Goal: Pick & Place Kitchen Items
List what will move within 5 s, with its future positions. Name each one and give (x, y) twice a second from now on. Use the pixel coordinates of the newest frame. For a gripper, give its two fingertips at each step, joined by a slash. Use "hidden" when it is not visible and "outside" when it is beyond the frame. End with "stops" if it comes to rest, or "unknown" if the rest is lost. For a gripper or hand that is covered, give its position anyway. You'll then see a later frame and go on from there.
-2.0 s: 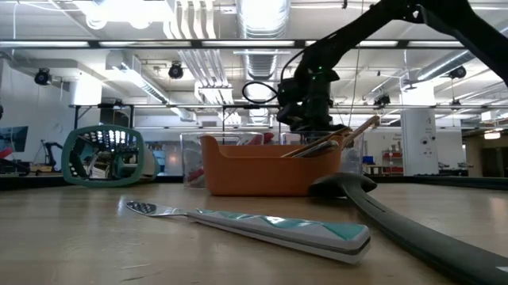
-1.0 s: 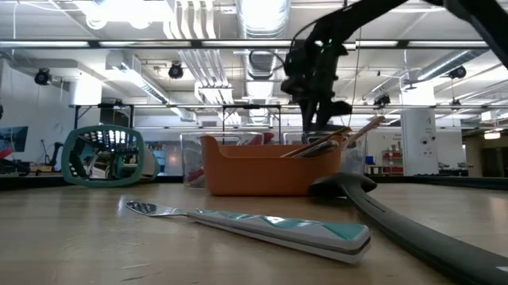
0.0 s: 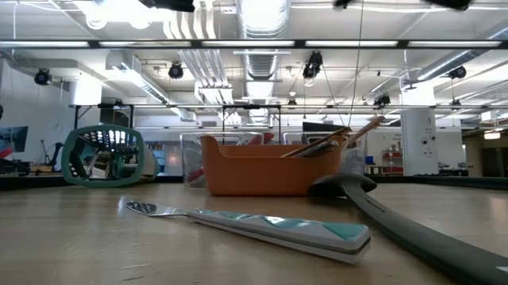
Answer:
black slotted spoon: (403, 226) (403, 226) (403, 226) (402, 227) (409, 222) (443, 190) (462, 108) (384, 46) (340, 28) (339, 23) (339, 22)
robot's left gripper: (193, 10)/(192, 3) (193, 9)/(193, 2) (194, 9)/(192, 3) (194, 10)/(193, 4) (195, 15)/(194, 9) (195, 15)/(194, 9) (195, 15)/(194, 9) (207, 34)/(201, 16) (248, 25)/outside (304, 5)/outside (338, 0)/outside
robot's right gripper: outside/(332, 1) (343, 126)/(363, 137) (346, 165)/(379, 175) (334, 181)/(370, 190) (349, 215)/(379, 224) (393, 222)/(395, 222) (440, 128)/(441, 128) outside outside outside outside

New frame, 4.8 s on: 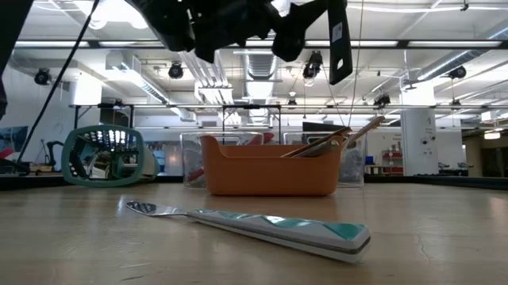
black slotted spoon: (339, 22) (339, 22) (336, 22) (279, 27) (242, 51) (241, 87) (243, 115) (240, 128) (233, 147) (231, 156) (231, 156)
robot's left gripper: (327, 2)/outside outside outside outside (240, 61)/(239, 60) (238, 99)/(238, 98) (238, 124)/(238, 123) (233, 138)/(233, 137) (232, 145)/(233, 140) (240, 126)/(241, 119) (233, 62)/(232, 52)

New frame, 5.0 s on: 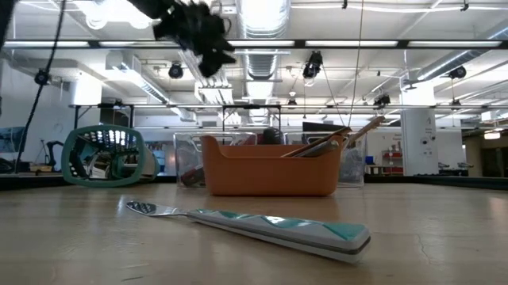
knife with white and teal handle: (254, 226) (254, 226) (254, 226) (254, 226) (254, 226) (254, 226) (254, 225) (248, 219) (261, 189) (287, 117) (277, 71)
robot's left gripper: (233, 62)/(232, 52) (194, 8)/outside outside (169, 44)/(159, 34) outside (147, 36)/(132, 23) (128, 86)/(109, 78) (131, 109)/(115, 104) (126, 123)/(109, 119) stops
robot's right gripper: outside outside outside/(274, 3) (251, 57)/(262, 68) (233, 130)/(265, 144) (217, 163)/(258, 175) (238, 238)/(272, 237) (269, 248)/(272, 248) (267, 185)/(269, 185) (307, 104)/(308, 104) (286, 69)/(287, 69)

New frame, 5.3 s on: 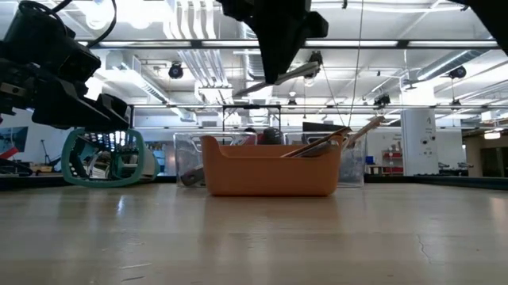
knife with white and teal handle: (273, 82) (346, 77) (321, 114) (308, 126) (302, 135) (301, 145) stops
robot's left gripper: (125, 125)/(108, 121) (125, 126)/(108, 122) (124, 126)/(108, 122) (124, 126)/(108, 122) (124, 126)/(108, 122) (124, 126)/(108, 122) (124, 126)/(107, 122) (121, 81)/(104, 73) (117, 52)/(100, 42) stops
robot's right gripper: (275, 81)/(276, 81) (350, 73)/(350, 73) (344, 105)/(345, 105) (324, 124)/(324, 124) (311, 130)/(311, 130) (299, 126)/(307, 128) (288, 56)/(297, 61) (324, 31)/(328, 35) (352, 53)/(353, 53) (349, 29)/(349, 29) (364, 87)/(364, 87)

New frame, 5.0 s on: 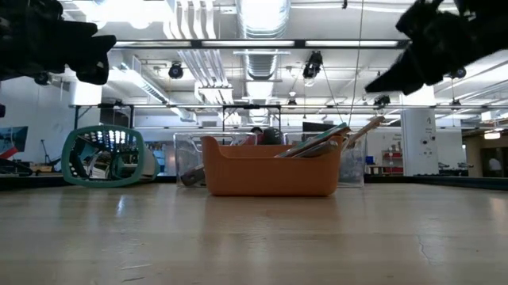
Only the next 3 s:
robot's right gripper: (364, 87)/(364, 87) (380, 112)/(380, 112) (386, 123)/(386, 123) (386, 87)/(386, 87) (392, 64)/(392, 64) (390, 69)/(390, 69) (390, 69)/(390, 69)

